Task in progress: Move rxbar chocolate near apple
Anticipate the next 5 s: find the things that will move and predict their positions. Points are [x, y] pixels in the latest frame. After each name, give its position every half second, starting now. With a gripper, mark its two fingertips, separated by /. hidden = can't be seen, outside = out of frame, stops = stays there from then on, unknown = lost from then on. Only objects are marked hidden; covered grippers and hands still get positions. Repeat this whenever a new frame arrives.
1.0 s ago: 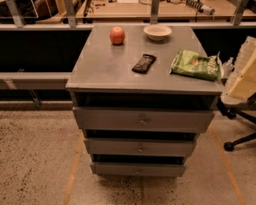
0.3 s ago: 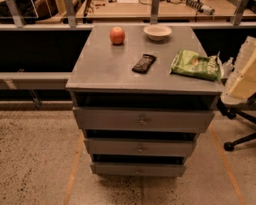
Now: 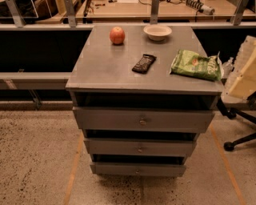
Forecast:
robot gripper with yellow fingers: [228, 101]/[254, 7] [205, 77]/[205, 2] [200, 67]/[183, 1] [204, 64]/[175, 2] [208, 60]/[168, 3] [203, 62]/[160, 11] [198, 63]/[152, 19] [190, 62]/[143, 25] [178, 53]/[130, 28] [167, 56]/[125, 36] [160, 61]/[127, 47]

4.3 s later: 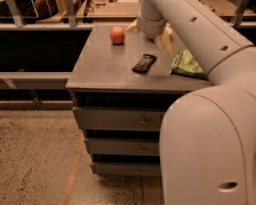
black rxbar chocolate bar: [144, 64] [144, 64] [144, 64] [144, 64] [144, 64] [144, 64] [141, 62] [138, 56] [137, 43] [133, 42] [124, 42]
robot gripper with yellow fingers: [170, 54]/[124, 33] [162, 60]/[127, 44] [155, 65]/[129, 54] [152, 69]/[126, 59] [157, 71]/[120, 57] [154, 71]/[129, 63] [148, 69]/[131, 64] [141, 63]/[129, 58] [140, 52]/[127, 45] [134, 50]/[123, 43] [126, 51]/[115, 43]

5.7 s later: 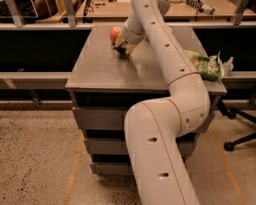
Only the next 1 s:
robot gripper with yellow fingers: [128, 55]/[116, 47] [131, 57]/[115, 44] [143, 60]/[112, 29]

